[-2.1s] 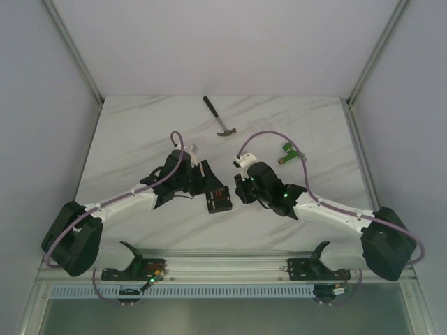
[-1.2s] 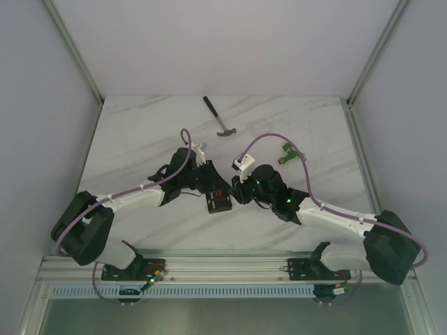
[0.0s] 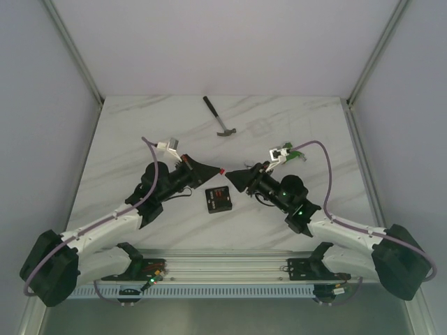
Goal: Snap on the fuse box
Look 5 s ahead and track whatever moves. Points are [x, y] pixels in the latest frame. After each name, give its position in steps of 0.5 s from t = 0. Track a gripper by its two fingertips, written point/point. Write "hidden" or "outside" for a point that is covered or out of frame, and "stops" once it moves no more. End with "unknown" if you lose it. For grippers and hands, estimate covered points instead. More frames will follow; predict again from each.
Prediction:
robot's left gripper: [220, 169]/[220, 169] [224, 167]/[224, 167] [225, 165]/[225, 165] [224, 166]/[225, 165] [200, 182]/[211, 177] [201, 199]/[217, 193] [211, 200]/[226, 194] [202, 199]/[217, 191] [203, 201]/[217, 193] [210, 203]/[223, 196] [215, 207]/[227, 200]
robot's right gripper: [226, 173]/[232, 171] [229, 166]/[230, 165] [227, 168]/[228, 167] [228, 167]/[228, 167] [232, 174]/[232, 174] [238, 187]/[238, 187] [234, 188]/[234, 188] [230, 191]/[230, 191] stops

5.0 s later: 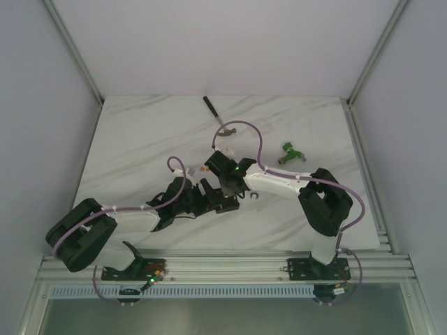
robot's left gripper: [215, 207]/[227, 200] [213, 205]/[225, 198] [213, 205]/[225, 198] [211, 207]/[223, 200] [209, 208]/[222, 200] [208, 209]/[221, 201] [210, 201]/[219, 195] stops

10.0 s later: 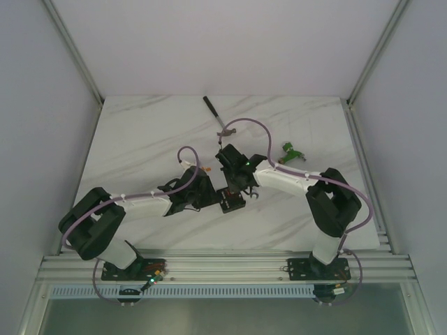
robot's left gripper: [212, 202]/[220, 200] [212, 202]/[220, 200] [204, 186]/[215, 183] [193, 172]/[204, 170] [196, 181]/[206, 180] [197, 181]/[205, 180] [200, 181]/[206, 180] [200, 181]/[205, 181] [204, 178]/[208, 176] [212, 177]/[215, 175] [216, 177]/[219, 175]
robot's right gripper: [234, 190]/[234, 190] [233, 190]/[233, 190] [229, 178]/[235, 175] [227, 177]/[246, 169] [228, 181]/[249, 173] [229, 180]/[250, 172] [230, 181]/[252, 173] [231, 181]/[253, 173] [225, 186]/[246, 178] [220, 187]/[237, 182] [219, 181]/[229, 178]

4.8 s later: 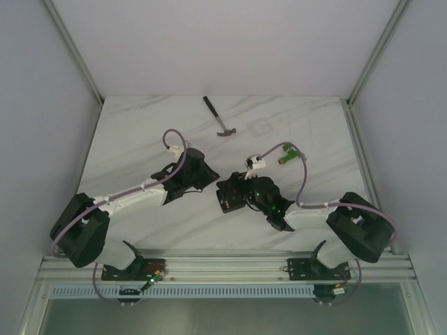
robot's left gripper: [215, 178]/[218, 175] [210, 177]/[216, 173] [170, 167]/[186, 161] [166, 159]/[177, 157] [173, 162]/[177, 161] [196, 186]/[200, 185] [195, 192]/[204, 189] [166, 196]/[183, 185] [167, 198]/[184, 187] [168, 198]/[185, 187] [173, 199]/[189, 188]
robot's right gripper: [218, 182]/[231, 179] [222, 182]/[232, 179] [226, 184]/[247, 178] [229, 183]/[250, 178] [229, 183]/[250, 178] [228, 189]/[249, 182] [215, 194]/[233, 183] [200, 203]/[212, 192] [203, 204]/[210, 197] stops

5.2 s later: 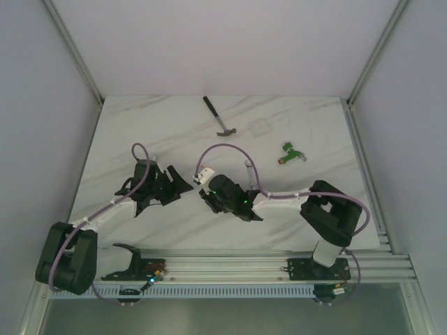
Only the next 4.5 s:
orange blade fuse: hidden hidden hidden hidden hidden [211, 188] [215, 181] [217, 181] [218, 181] [221, 184]
robot's left gripper: [180, 196]/[192, 188] [196, 193]/[205, 188] [209, 190]/[213, 187] [211, 190]/[213, 188] [212, 188]/[212, 188] [210, 184]/[210, 184] [213, 176]/[213, 176] [217, 176]/[217, 176] [217, 175]/[217, 175] [195, 183]/[208, 179]
robot's right gripper: [207, 201]/[210, 198] [209, 194]/[213, 191] [210, 193]/[213, 190] [210, 192]/[213, 189] [211, 191]/[214, 188] [216, 186]/[225, 181] [218, 180]/[222, 179] [219, 178]/[220, 177] [220, 177]/[220, 177] [226, 183]/[226, 183]

